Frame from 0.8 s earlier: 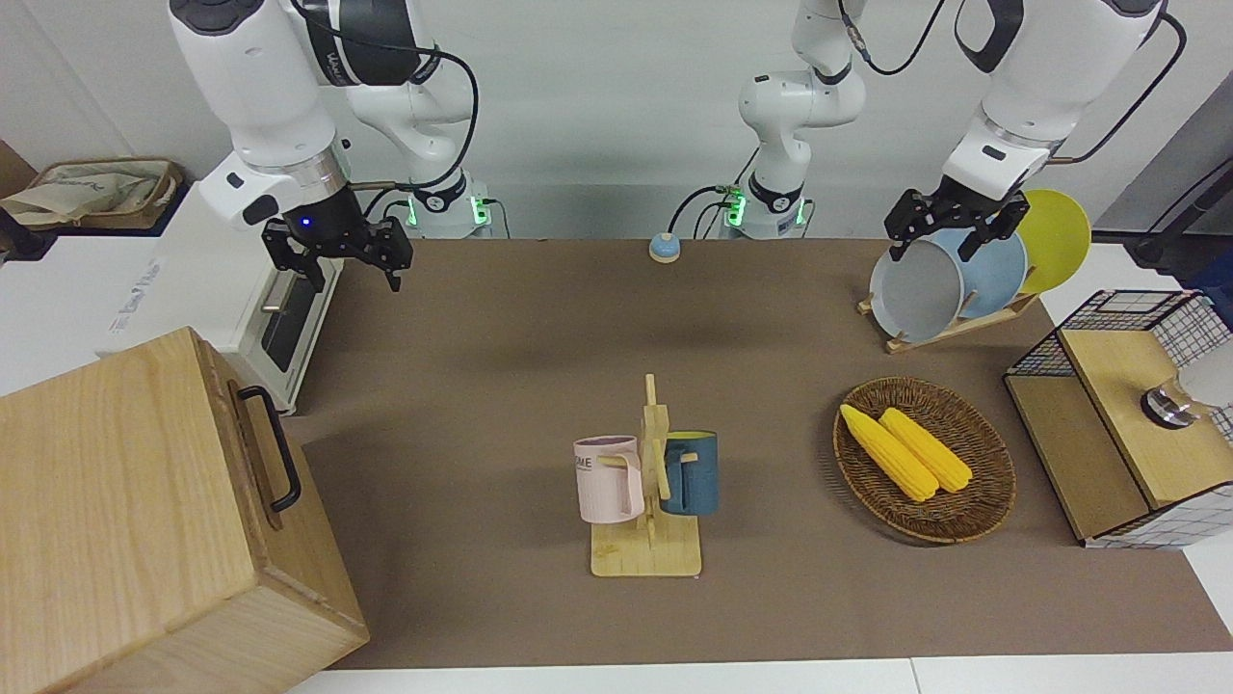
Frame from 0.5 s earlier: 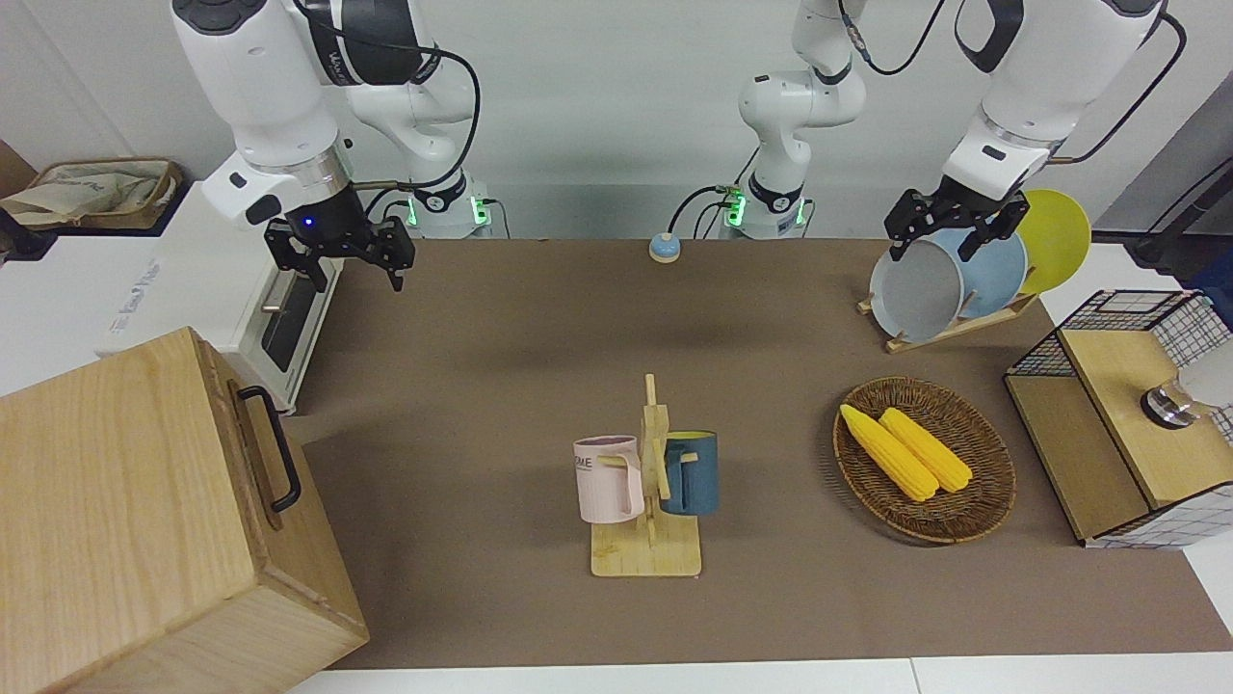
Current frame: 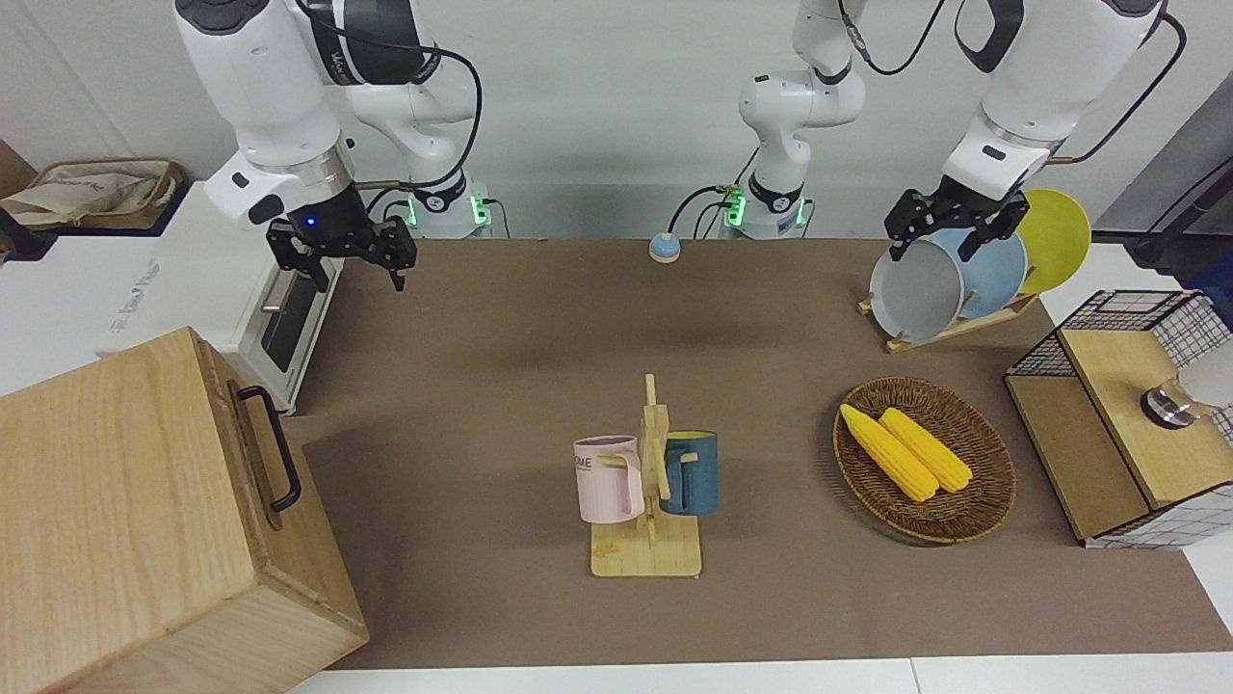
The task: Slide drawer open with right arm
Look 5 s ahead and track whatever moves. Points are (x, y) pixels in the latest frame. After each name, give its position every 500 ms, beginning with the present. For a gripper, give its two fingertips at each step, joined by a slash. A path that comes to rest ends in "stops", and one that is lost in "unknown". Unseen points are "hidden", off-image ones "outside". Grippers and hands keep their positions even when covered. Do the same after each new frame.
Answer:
wooden drawer with black handle: (150, 524) (150, 524) (150, 524) (150, 524) (150, 524) (150, 524) (150, 524) (150, 524) (150, 524) (163, 519) (187, 509)
left gripper: (320, 289)/(401, 291) (313, 289)/(394, 291) (302, 283)/(388, 291) (285, 283)/(372, 305) (295, 319)/(366, 348) (290, 365)/(344, 398) (269, 402)/(309, 435) (261, 423)/(287, 447) (255, 442)/(268, 457) (270, 439)/(281, 452) (295, 429)/(306, 441)

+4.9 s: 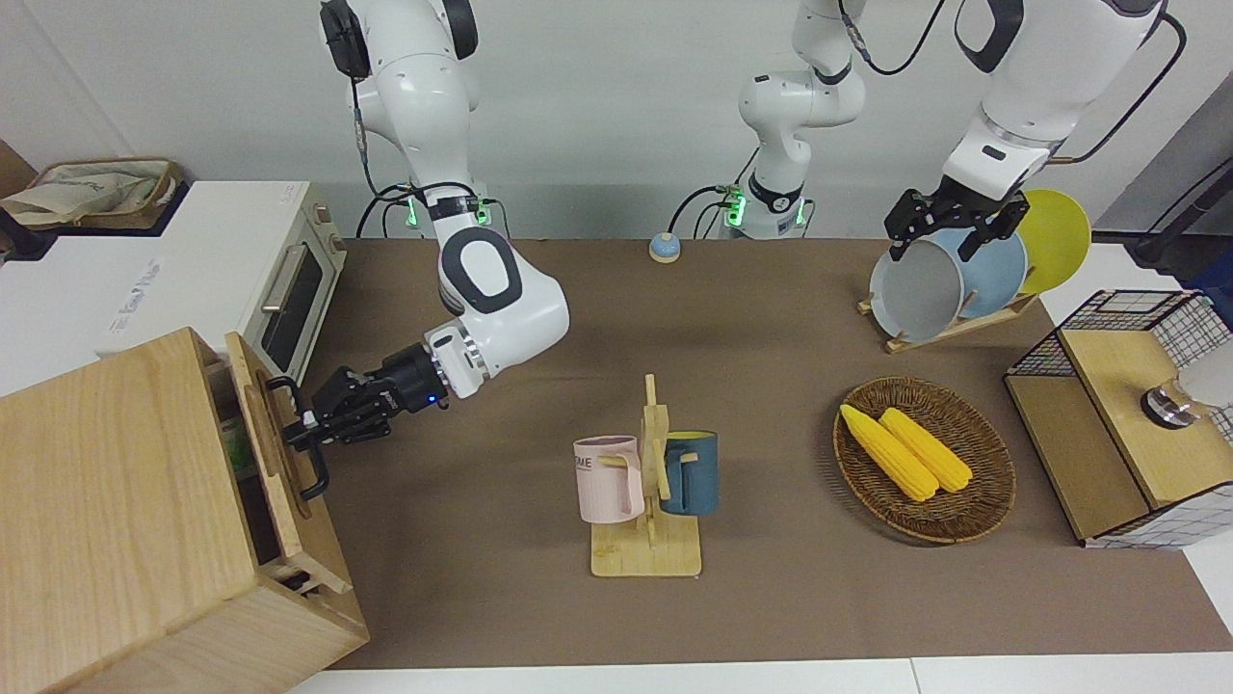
wooden drawer with black handle: (177, 513) (247, 482) (313, 452) (346, 438) stops
left gripper: (285, 434)/(297, 445) (359, 402)/(370, 413) (430, 371)/(439, 384) (465, 357)/(475, 371) (481, 352)/(492, 368) (492, 344)/(509, 367) (504, 334)/(527, 365) (516, 325)/(546, 363) (497, 305)/(548, 337) (426, 261)/(500, 277) (340, 264)/(423, 265)

